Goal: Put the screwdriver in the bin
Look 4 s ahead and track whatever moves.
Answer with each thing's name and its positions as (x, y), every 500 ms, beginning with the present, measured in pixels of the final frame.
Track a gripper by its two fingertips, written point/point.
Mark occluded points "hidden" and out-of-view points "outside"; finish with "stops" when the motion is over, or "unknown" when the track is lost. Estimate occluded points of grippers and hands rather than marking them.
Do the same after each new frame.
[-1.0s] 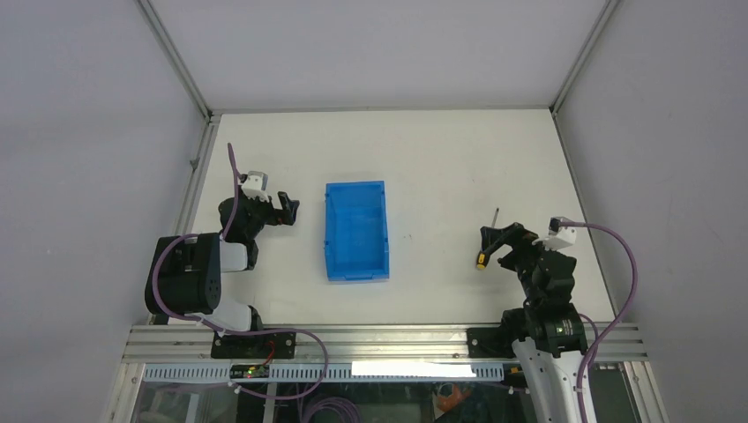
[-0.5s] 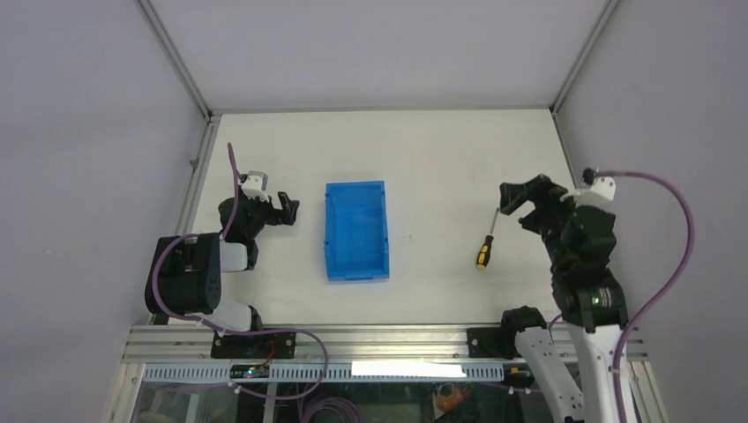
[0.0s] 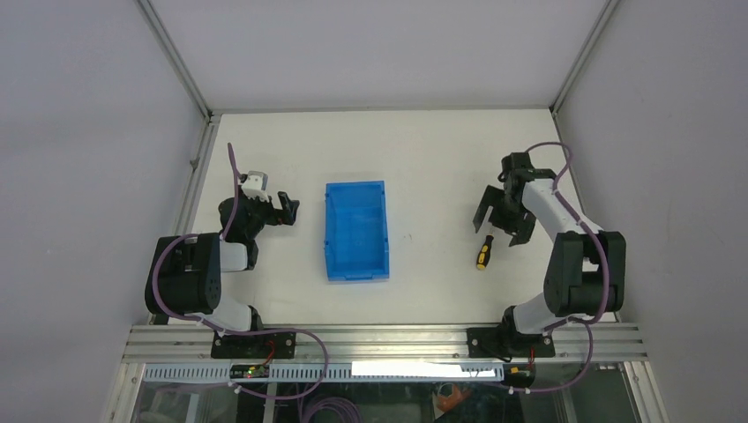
yellow and black screwdriver: (487, 240) (487, 240) (505, 189) (420, 190) (345, 215) (360, 236) stops
robot's right gripper: (479, 230)/(509, 243) (487, 249)/(489, 250) (498, 203)/(504, 205) (406, 201)/(413, 200) (350, 230)/(356, 227) (360, 245)/(367, 242) (352, 239)/(365, 234) (353, 223)/(387, 209) (422, 234)/(456, 230)

